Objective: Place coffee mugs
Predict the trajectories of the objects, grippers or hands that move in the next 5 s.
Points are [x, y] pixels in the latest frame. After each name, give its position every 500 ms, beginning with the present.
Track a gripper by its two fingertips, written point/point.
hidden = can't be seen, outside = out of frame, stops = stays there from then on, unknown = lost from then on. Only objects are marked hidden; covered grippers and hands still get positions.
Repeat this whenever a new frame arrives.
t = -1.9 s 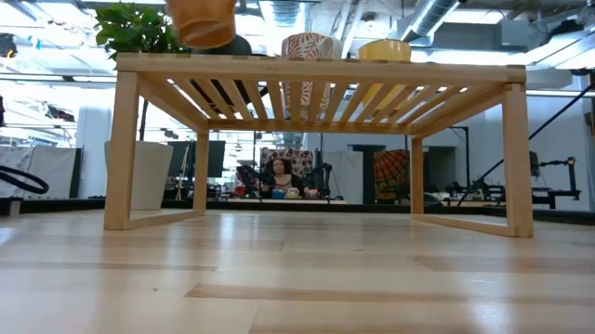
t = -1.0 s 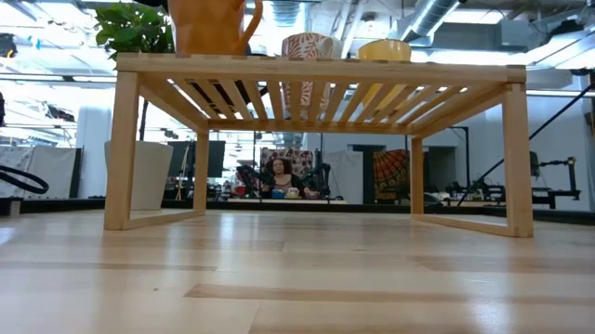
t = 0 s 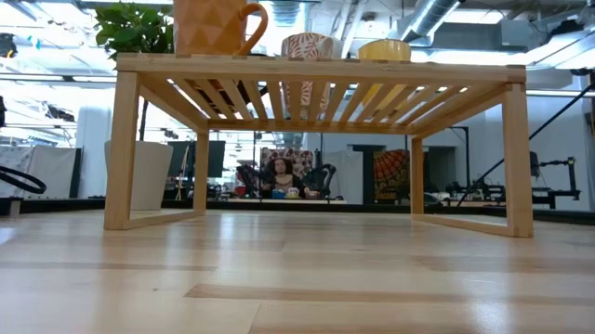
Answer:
robot's right gripper: outside/[459, 5] outside outside outside outside outside outside outside [366, 5]/[369, 8] [349, 23]/[356, 29] [330, 9]/[339, 20]

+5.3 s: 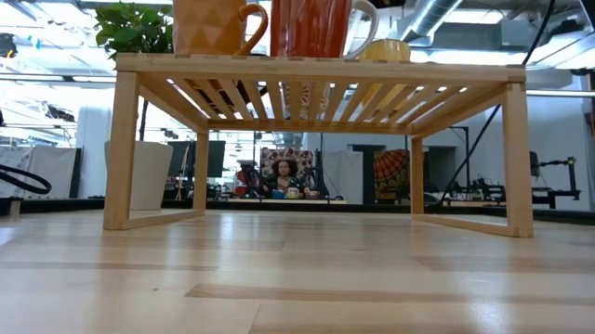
robot's right gripper: [334, 8]/[342, 19] outside outside/[446, 1] outside outside outside outside outside outside outside outside

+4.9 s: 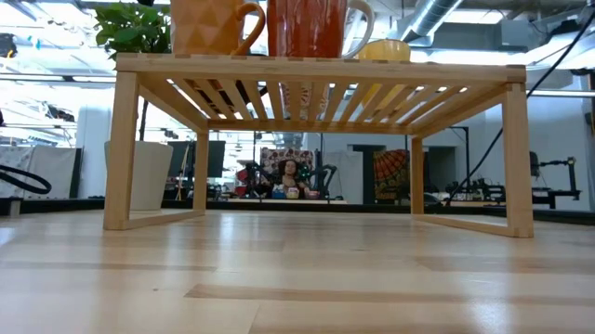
robot's left gripper: outside outside outside outside outside outside outside outside outside outside [193, 4]/[193, 3]
robot's right gripper: outside outside outside outside [435, 10]/[436, 12] [422, 26]/[426, 31] [428, 13]/[431, 22] outside/[465, 0] outside outside outside

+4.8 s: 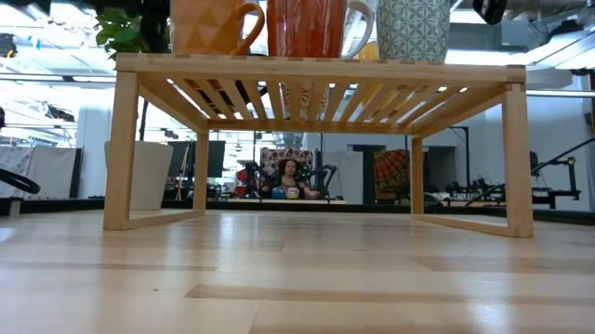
robot's left gripper: outside [173, 11]/[173, 11] [161, 35]/[161, 35] [160, 48]/[160, 48] [160, 76]/[160, 76] stops
robot's right gripper: outside outside outside outside outside outside outside [492, 40]/[492, 40] [486, 72]/[485, 73] [487, 74]/[484, 78] [487, 74]/[484, 79]

